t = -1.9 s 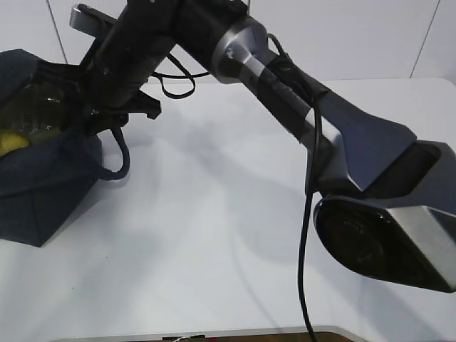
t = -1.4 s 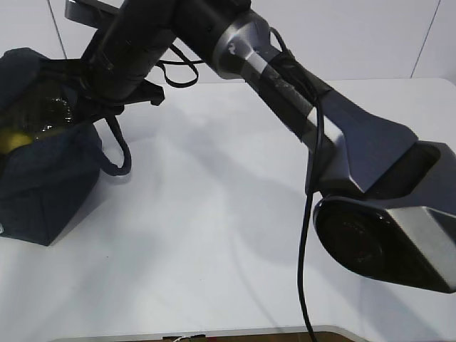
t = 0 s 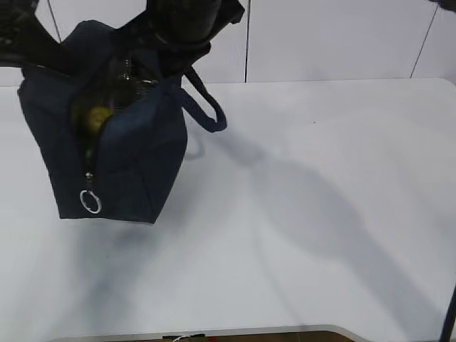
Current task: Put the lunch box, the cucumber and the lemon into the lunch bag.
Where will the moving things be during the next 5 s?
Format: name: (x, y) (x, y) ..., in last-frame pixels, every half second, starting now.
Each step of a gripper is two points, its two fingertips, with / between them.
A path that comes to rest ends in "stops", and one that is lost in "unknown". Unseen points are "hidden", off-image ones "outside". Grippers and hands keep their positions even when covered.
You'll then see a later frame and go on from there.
navy lunch bag: (108, 125) (173, 140) (219, 155) (224, 158) (225, 158) stops
yellow lemon: (99, 120) (161, 137) (199, 149) hidden hidden hidden hidden hidden hidden hidden hidden
green cucumber: (90, 152) (160, 167) (210, 190) hidden hidden (228, 191) stops
robot's left gripper: (95, 71)/(96, 71) (154, 88)/(154, 88) (204, 116)/(205, 116) (212, 125)/(213, 125) (211, 123)/(212, 123) (210, 121)/(211, 121) stops
robot's right gripper: (176, 70)/(176, 70) (238, 81)/(238, 81) (286, 115)/(287, 114) (269, 107)/(270, 107) (263, 107)/(267, 105) (242, 79)/(266, 66) (249, 116)/(271, 98) (258, 226)/(274, 199) (240, 260)/(251, 223) (228, 257)/(238, 222) (228, 264)/(238, 232)

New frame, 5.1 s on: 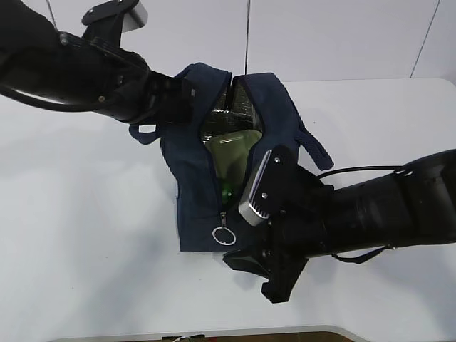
robot's left gripper: (209, 118)/(210, 118) (209, 118)/(210, 118) (209, 118)/(210, 118) (209, 118)/(210, 118) (208, 119)/(209, 119) (208, 119)/(208, 119) (208, 119)/(208, 119) (208, 120)/(209, 119) (193, 120)/(225, 120) (168, 92)/(204, 101) (139, 153)/(172, 172)
robot's right gripper: (226, 262)/(236, 231) (199, 256)/(209, 226) (202, 262)/(211, 233) (200, 257)/(207, 235) (202, 250)/(205, 242) (200, 243)/(201, 238) (203, 247)/(203, 247) (220, 256)/(220, 255) (227, 257)/(227, 257) stops

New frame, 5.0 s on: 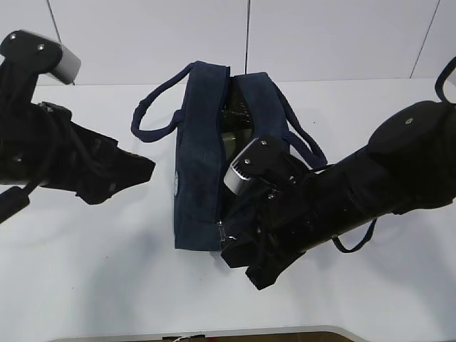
robot's left gripper: (136, 152)/(169, 170) (193, 183)/(218, 208) (198, 203)/(217, 226) (211, 210)/(217, 218) (214, 210)/(224, 224) (222, 223)/(222, 223) (222, 223)/(222, 223) (222, 223)/(222, 223) (222, 222)/(222, 222) (220, 221)/(220, 221) (217, 221)/(217, 221)
robot's right gripper: (226, 260)/(226, 260) (225, 262)/(225, 262) (225, 266)/(225, 266) (231, 272)/(231, 271) (231, 273)/(231, 273) (238, 268)/(238, 268) (248, 242)/(248, 242) (254, 206)/(254, 206) (259, 146)/(259, 146) (246, 106)/(246, 106) (237, 67)/(237, 67)

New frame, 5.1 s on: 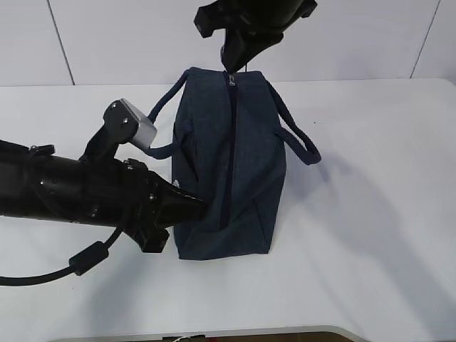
navy lunch bag: (228, 163) (226, 162) (219, 157) (213, 153) (194, 136) (182, 121) (186, 120) (189, 119) (191, 119) stops
robot's left gripper: (216, 220)/(216, 220) (212, 224)/(212, 224) (206, 231)/(206, 231) (178, 226)/(178, 226) (123, 150)/(123, 150) (114, 112)/(114, 112) (123, 108)/(123, 108) (129, 108)/(129, 108) stops
robot's right gripper: (235, 60)/(235, 60) (237, 50)/(237, 50) (247, 55)/(248, 55) (267, 64)/(268, 64) (264, 62)/(264, 62) (253, 62)/(253, 62) (270, 74)/(270, 74) (274, 78)/(274, 78) (279, 64)/(280, 64) (259, 62)/(259, 62) (284, 62)/(284, 63)

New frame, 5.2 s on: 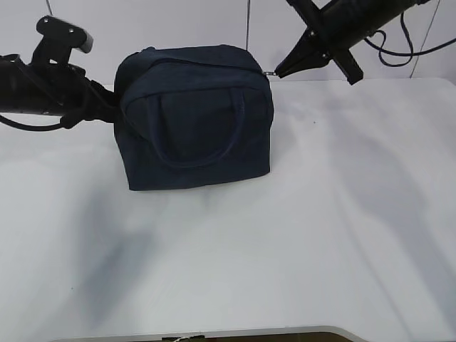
robot's left gripper: (131, 107)/(131, 107) (127, 108)/(127, 108) (127, 108)/(127, 108) (126, 108)/(126, 108) (126, 108)/(126, 108) (123, 104)/(127, 106) (88, 69)/(111, 81) (63, 21)/(90, 23) (83, 148)/(93, 170) outside outside
robot's right gripper: (283, 71)/(284, 71) (290, 92)/(290, 92) (289, 116)/(290, 116) (285, 125)/(285, 125) (279, 99)/(293, 106) (284, 47)/(301, 52) (278, 26)/(297, 28) outside (355, 12)/(376, 6) outside outside

